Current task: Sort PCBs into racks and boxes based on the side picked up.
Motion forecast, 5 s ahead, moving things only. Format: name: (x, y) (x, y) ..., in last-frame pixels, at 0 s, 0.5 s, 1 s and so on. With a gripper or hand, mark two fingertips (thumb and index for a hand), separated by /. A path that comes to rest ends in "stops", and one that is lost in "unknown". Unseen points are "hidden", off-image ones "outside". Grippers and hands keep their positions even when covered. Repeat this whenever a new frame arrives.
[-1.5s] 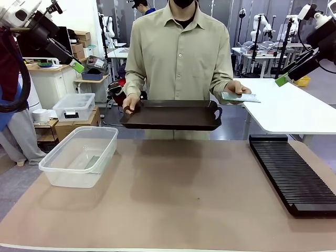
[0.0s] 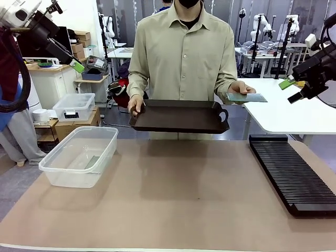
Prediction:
robot's right gripper: (289, 101)/(281, 88) (288, 101)/(279, 87) (279, 101)/(273, 83) (269, 103)/(266, 81) (263, 105)/(263, 81) (257, 102)/(258, 86) (255, 100)/(255, 89) (256, 94)/(256, 93) stops

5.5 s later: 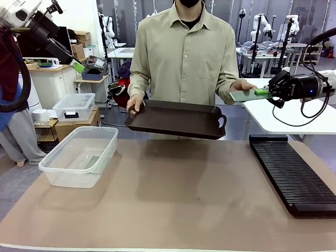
green circuit board: (250, 95) (250, 95) (250, 95) (250, 95) (253, 95) (262, 93) (269, 93) (274, 95) (280, 101) (288, 117) (290, 122)
dark brown tray: (176, 120) (170, 116) (164, 113) (171, 113) (179, 114) (180, 115) stops
hand on the left: (136, 111)/(133, 114) (130, 110)/(127, 113) (123, 109)/(120, 112) (129, 109)/(126, 112) (138, 109)/(135, 112) (139, 110)/(136, 113) (139, 110)/(136, 114) stops
hand on the right: (247, 90)/(253, 91) (226, 96)/(233, 101) (206, 101)/(213, 111) (208, 103)/(216, 115) (217, 106)/(224, 117) (218, 108)/(225, 119) stops
robot's right gripper: (256, 94)/(256, 93) (256, 94)/(256, 93) (256, 94)/(256, 93) (256, 94)/(256, 93) (257, 95)/(257, 94) (271, 89)/(271, 88) (283, 89)/(283, 89) (281, 91)/(281, 91) (286, 99)/(286, 99) (294, 112)/(294, 112) (296, 119)/(296, 120)

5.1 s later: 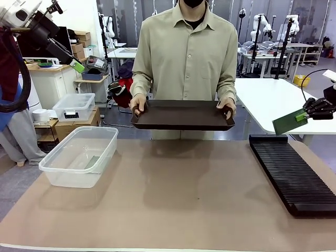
green circuit board: (290, 122) (286, 126) (283, 133) (286, 143) (286, 147) (284, 148) (283, 148) (281, 149) (279, 150) stops
robot's right gripper: (296, 119)/(296, 119) (291, 123)/(291, 123) (288, 131)/(289, 131) (290, 142)/(290, 142) (290, 145)/(291, 145) (288, 146)/(289, 146) (287, 146)/(288, 146) (285, 146)/(286, 146) (281, 146)/(282, 146) (279, 144)/(285, 148) (279, 139)/(291, 148)

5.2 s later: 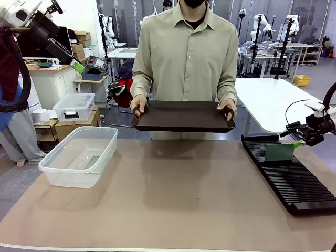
robot's right gripper: (280, 137)/(292, 146) (287, 126)/(299, 135) (287, 126)/(299, 135) (287, 126)/(299, 135) (289, 118)/(301, 127) (294, 103)/(300, 108) (302, 95)/(306, 99) (307, 86)/(311, 92) (308, 88)/(312, 93) (309, 84)/(313, 89) (311, 75)/(314, 81)

